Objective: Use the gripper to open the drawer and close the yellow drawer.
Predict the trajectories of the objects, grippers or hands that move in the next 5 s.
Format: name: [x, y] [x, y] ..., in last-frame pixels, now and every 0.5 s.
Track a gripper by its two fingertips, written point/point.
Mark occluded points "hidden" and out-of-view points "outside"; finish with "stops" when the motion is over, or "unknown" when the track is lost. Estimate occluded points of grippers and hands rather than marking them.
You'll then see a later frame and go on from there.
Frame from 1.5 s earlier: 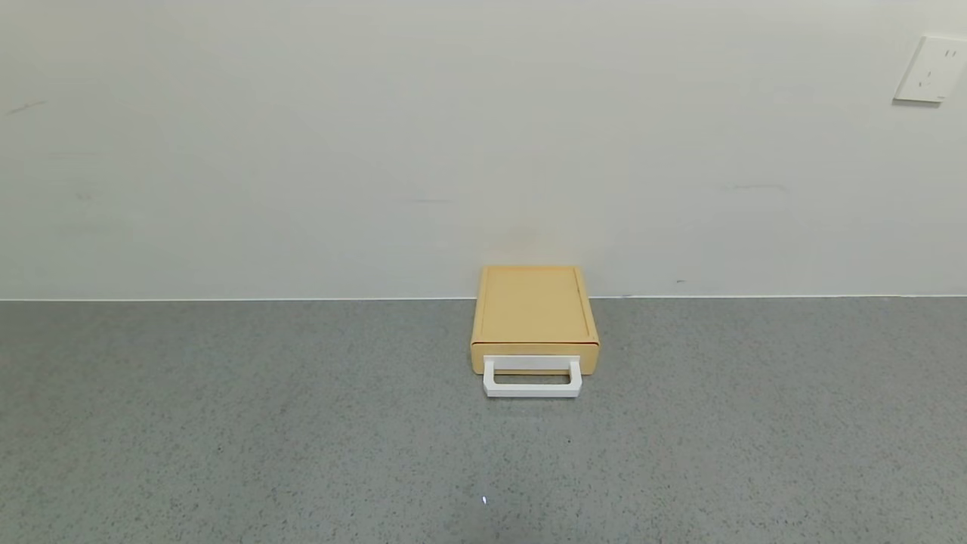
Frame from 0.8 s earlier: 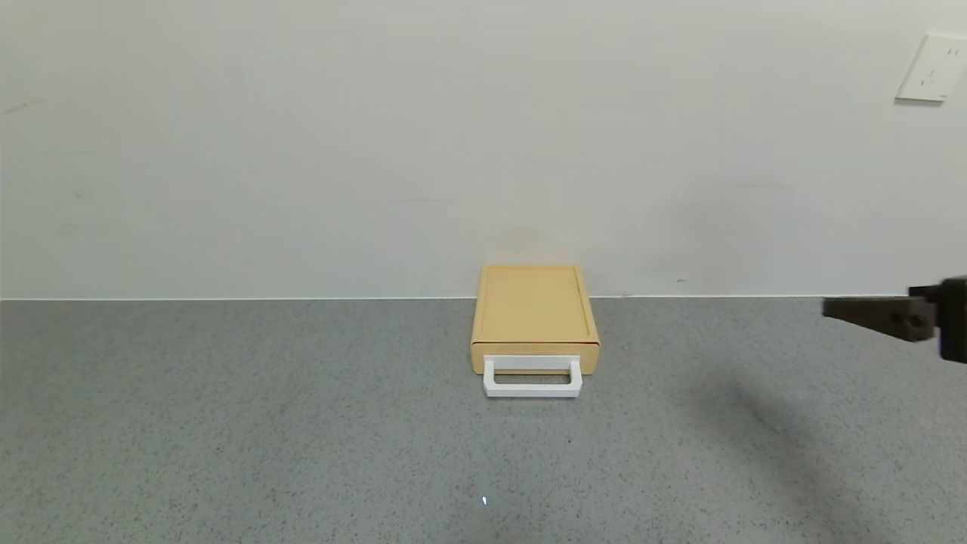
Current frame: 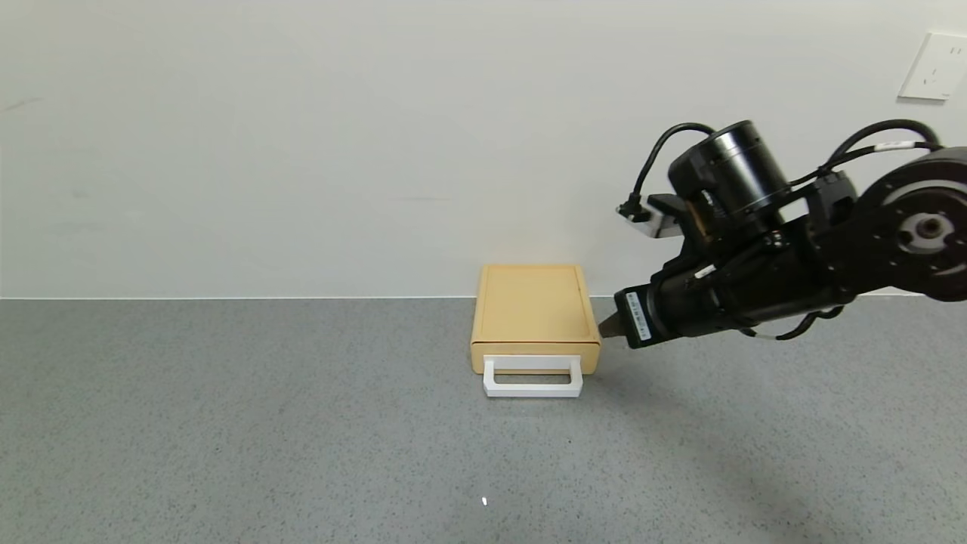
yellow drawer with white handle: [535, 329] [535, 329] [535, 329] [535, 329] [535, 329] [536, 340] [537, 359] [539, 381] [539, 396] stops
robot's right gripper: [606, 333]/[640, 325] [557, 342]/[561, 342] [530, 363]/[534, 363] [529, 372]/[532, 372] [530, 377]/[534, 377] [537, 395]/[541, 395] [547, 421]/[551, 421] [554, 453]/[558, 452] [556, 477]/[560, 477] [556, 478]/[560, 477] [547, 463]/[552, 462]

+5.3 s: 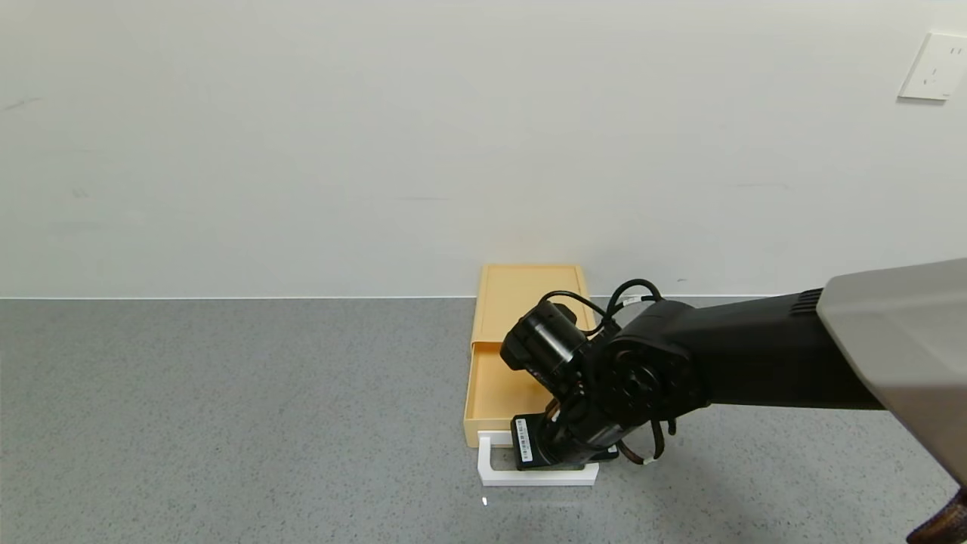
robot's right gripper: [542, 460]/[546, 459] [539, 465]/[543, 465] [541, 483]/[546, 482] [542, 486]/[547, 485] [550, 445]/[555, 444] [595, 354]/[598, 353] [631, 330]/[634, 330] [634, 332]/[636, 332] [635, 360]/[639, 360] [588, 421]/[593, 421] [540, 480]/[545, 478]

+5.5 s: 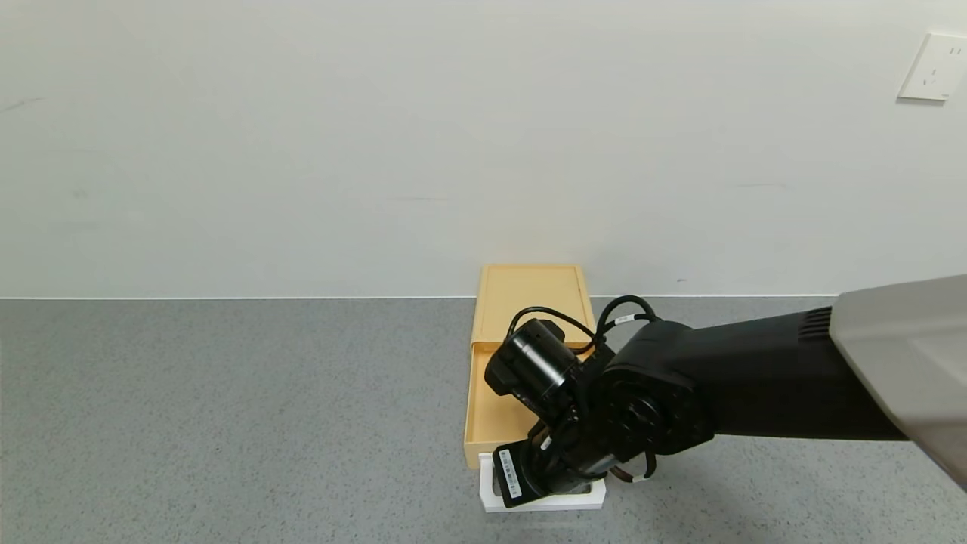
yellow drawer with white handle: [542, 414] [542, 414] [537, 410] [536, 401] [535, 393] [535, 392] [538, 385] [537, 369] [536, 353] [535, 339] [535, 330]
robot's right gripper: [524, 486]/[529, 485] [525, 476]/[529, 475] [523, 461]/[527, 460] [523, 444]/[527, 443] [531, 445]/[535, 444] [541, 437]/[544, 436] [547, 428]/[551, 427] [550, 408]/[554, 407] [549, 393]/[553, 393] [546, 373]/[549, 373] [543, 361]/[547, 361]

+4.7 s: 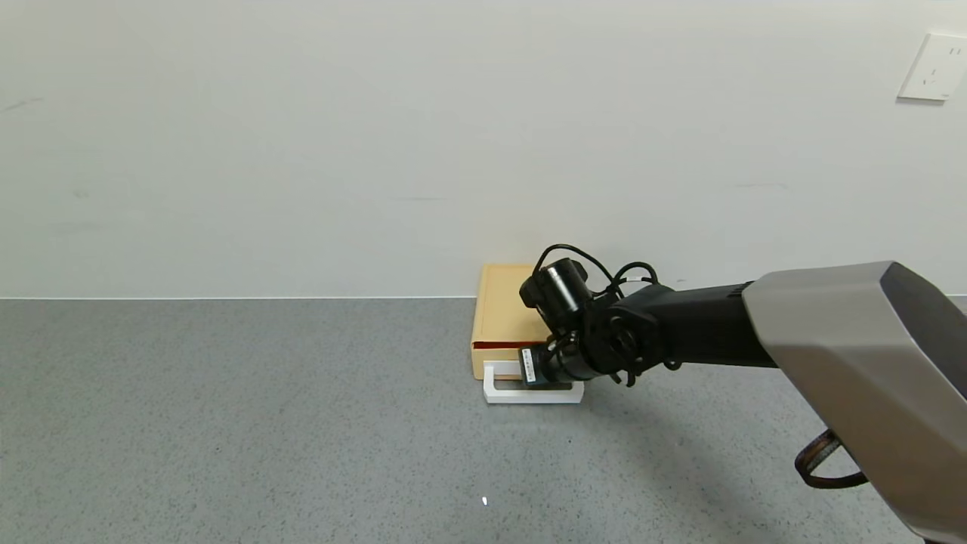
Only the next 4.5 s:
robot's right gripper: [545, 369]/[548, 368] [544, 361]/[547, 360] [543, 359]/[547, 358] [563, 346]/[567, 345] [610, 338]/[616, 335] [640, 357]/[678, 335] [708, 366]/[761, 337] [844, 383]/[911, 365] outside outside

